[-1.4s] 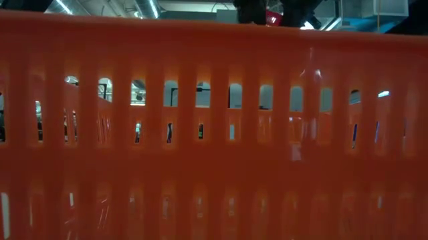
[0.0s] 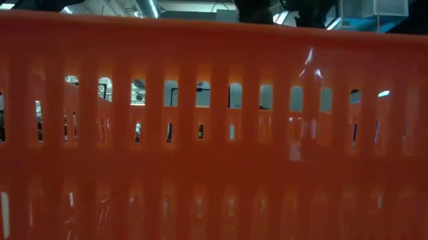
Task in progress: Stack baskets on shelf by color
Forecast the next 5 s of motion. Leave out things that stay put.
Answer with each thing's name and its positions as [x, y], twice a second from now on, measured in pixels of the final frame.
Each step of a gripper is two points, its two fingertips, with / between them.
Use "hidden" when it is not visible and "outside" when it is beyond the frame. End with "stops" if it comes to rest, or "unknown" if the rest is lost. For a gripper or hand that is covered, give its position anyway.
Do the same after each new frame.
small pink basket: hidden hidden hidden [284, 93] [281, 119] hidden hidden hidden hidden hidden hidden
right gripper: [292, 47]/[300, 47] [293, 53]/[301, 53] [294, 60]/[302, 60] [282, 85]/[289, 85] [284, 113]/[290, 113] [280, 110]/[289, 110] [275, 107]/[288, 107] [266, 108]/[283, 108] [263, 118]/[282, 117] [260, 91]/[282, 91] outside

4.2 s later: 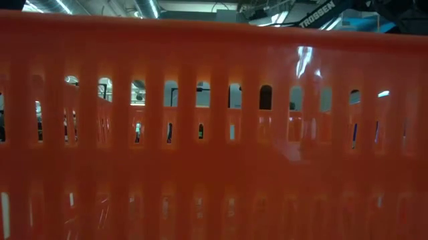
small pink basket: hidden hidden hidden hidden hidden hidden hidden hidden [142, 141] [154, 102] [185, 28]
left gripper: outside outside [144, 63]/[171, 63] [136, 96]/[161, 94] [128, 119]/[154, 119] [127, 130]/[152, 130] [129, 137]/[150, 137] [135, 142]/[145, 142] [135, 137]/[142, 137] [141, 96]/[148, 96] [165, 28]/[171, 28]
right gripper: [263, 119]/[284, 117] [257, 73]/[281, 73] outside outside outside outside outside outside outside outside outside

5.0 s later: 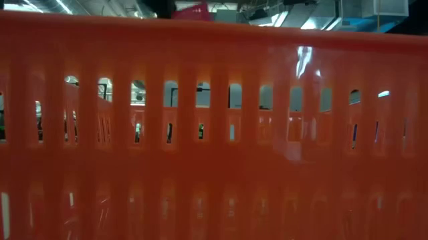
small pink basket: [185, 28] [187, 19] [191, 17] hidden hidden hidden hidden hidden hidden hidden [207, 60]
left gripper: [165, 28]/[171, 28] [167, 21]/[173, 20] [169, 17]/[175, 16] [170, 37]/[177, 36] [171, 57]/[179, 57] [172, 60]/[180, 60] [173, 63]/[181, 63] [174, 63]/[182, 63] [173, 63]/[186, 63] [168, 55]/[193, 55] [159, 8]/[187, 16]
right gripper: outside outside outside outside [211, 53]/[241, 53] [211, 60]/[239, 60] [211, 67]/[237, 67] [215, 68]/[230, 68] [217, 68]/[226, 68] stops

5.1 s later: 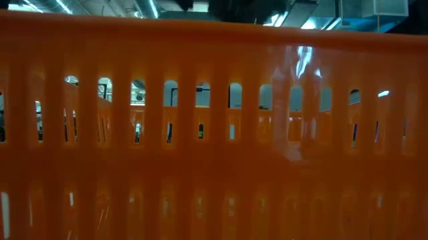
small pink basket: [207, 60] hidden hidden [278, 83] [287, 109] [290, 113] hidden hidden hidden [292, 116] hidden
right gripper: [219, 65]/[227, 65] [232, 57]/[240, 57] [259, 57]/[267, 57] [285, 78]/[291, 78] [293, 104]/[300, 104] [289, 103]/[301, 103] [281, 89]/[301, 89] [277, 82]/[300, 82] [276, 100]/[296, 100] [279, 108]/[297, 107] [288, 75]/[306, 74]

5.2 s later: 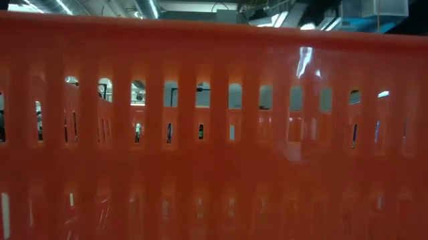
small orange basket: hidden hidden hidden hidden hidden hidden hidden [263, 93] hidden [259, 73] [250, 97]
right gripper: [294, 50]/[314, 50] outside outside [322, 85]/[361, 84] [311, 102]/[348, 102] [289, 122]/[310, 122] [285, 112]/[298, 112] [284, 91]/[293, 91] [277, 70]/[285, 70] [274, 74]/[281, 74] [269, 97]/[276, 97]

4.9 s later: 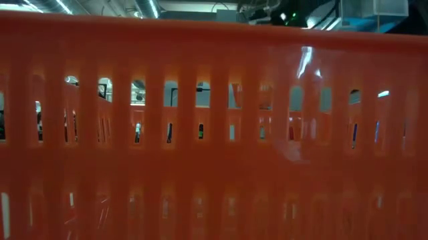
small orange basket: [254, 91] [248, 111] [245, 128] stops
right gripper: [272, 90]/[278, 90] [262, 108]/[269, 108] [254, 121]/[261, 121] [253, 121]/[265, 121] [250, 117]/[268, 117] [252, 89]/[274, 89] [255, 84]/[277, 84] [257, 100]/[277, 100] [259, 112]/[276, 112] [260, 117]/[275, 117] [261, 120]/[274, 120]

